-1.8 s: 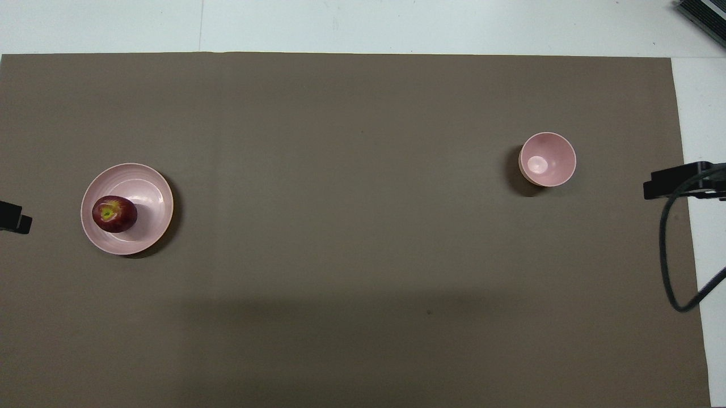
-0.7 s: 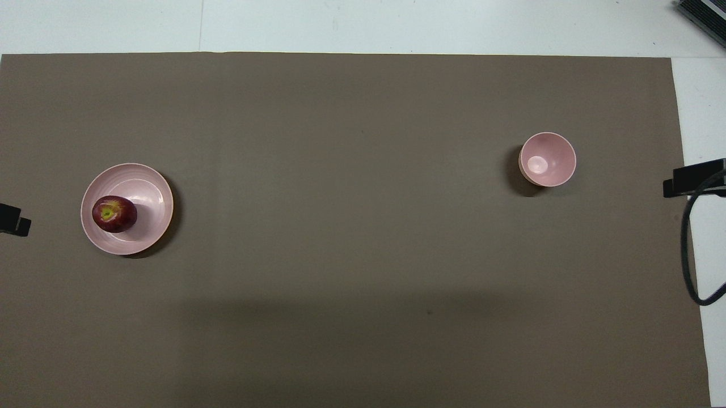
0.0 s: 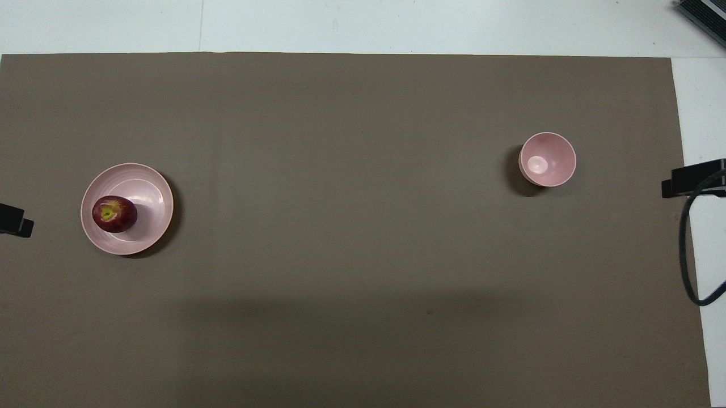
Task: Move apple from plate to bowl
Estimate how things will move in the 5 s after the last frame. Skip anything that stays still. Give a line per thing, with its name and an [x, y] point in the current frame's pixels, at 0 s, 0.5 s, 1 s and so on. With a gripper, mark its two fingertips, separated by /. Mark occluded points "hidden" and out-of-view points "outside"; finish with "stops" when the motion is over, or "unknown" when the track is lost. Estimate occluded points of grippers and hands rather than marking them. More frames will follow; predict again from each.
red apple: [115, 214] [115, 214] [115, 214] [115, 214] [116, 214] [119, 214] [125, 209] [132, 200] [146, 186] [183, 168] [234, 176]
robot's left gripper: [23, 229]/outside [41, 219]/outside [75, 205]/[18, 204] [102, 198]/[53, 199] [137, 207]/[94, 207] [136, 211]/[101, 211] [143, 205]/[107, 205] [150, 186]/[116, 194] [154, 183]/[122, 193] [205, 158]/[173, 163] [252, 167]/[221, 178]
robot's right gripper: outside/[666, 188] outside/[663, 193] outside/[659, 195] [720, 198]/[652, 196] [715, 199]/[647, 197] [711, 201]/[643, 199] [704, 202]/[637, 200] [702, 202]/[635, 201] [694, 202]/[627, 200] [654, 200]/[592, 196] [635, 194]/[574, 189]

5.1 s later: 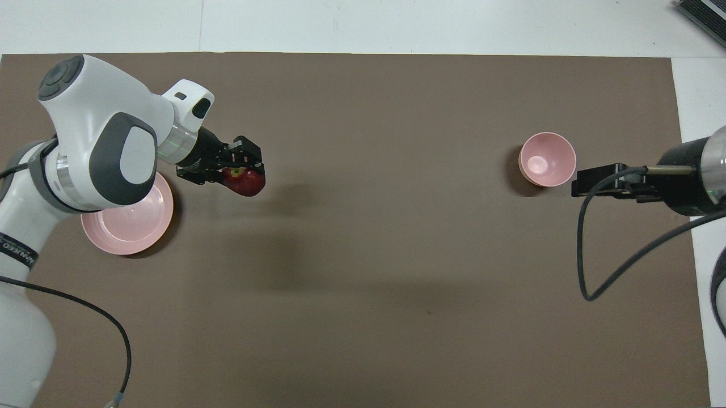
red apple: [243, 178] [277, 178] [315, 184] [343, 199] [385, 213] [411, 214] [430, 216] [439, 220] [441, 220] [449, 212] [478, 193]
robot's left gripper: [261, 168]/[230, 180] [291, 163]/[265, 185] [328, 166]/[304, 192] [359, 184]/[333, 208] [396, 193]/[372, 228] [427, 191]/[407, 235] [440, 190]/[421, 236] [451, 196]/[432, 243] [451, 187]/[430, 243] [429, 180]/[407, 233] [385, 191]/[356, 232]
robot's right gripper: [635, 193]/[574, 188] [578, 192]/[529, 177] [533, 192]/[495, 180] [507, 192]/[472, 182] [476, 197]/[446, 190] [456, 215]/[436, 212] [445, 216]/[432, 211] [441, 215]/[432, 209] [440, 215]/[432, 209] [447, 208]/[439, 199] [476, 187]/[465, 177]

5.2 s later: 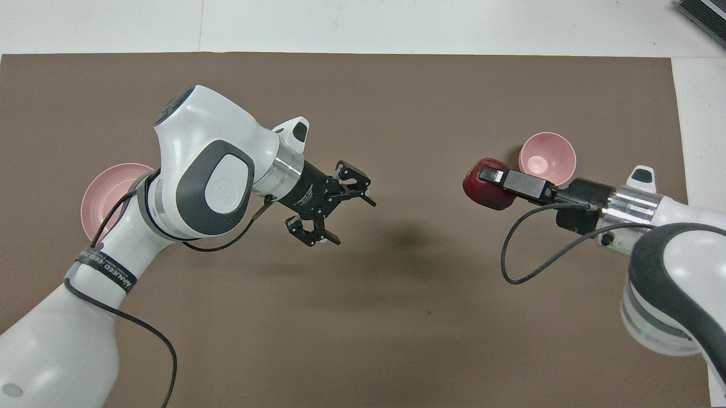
red apple: [490, 185] [537, 178] [569, 159] [559, 148] [550, 152] [551, 160] stops
robot's left gripper: [372, 202]/[340, 238] [339, 202]/[305, 232] [295, 195]/[254, 214] [230, 167]/[186, 176] [164, 170]/[114, 175] [117, 186]/[60, 183] [110, 187]/[52, 185] [104, 185]/[45, 182] [83, 191]/[19, 189] [79, 191]/[19, 189] [60, 204]/outside
robot's right gripper: [495, 181]/[479, 172] [551, 172]/[521, 170] [586, 149]/[548, 158] [581, 135]/[543, 146] [567, 145]/[531, 154] [571, 150]/[536, 158] [573, 152]/[533, 161] [578, 142]/[536, 151] [619, 125]/[568, 124] [677, 148]/[614, 144] [711, 195]/[641, 190]

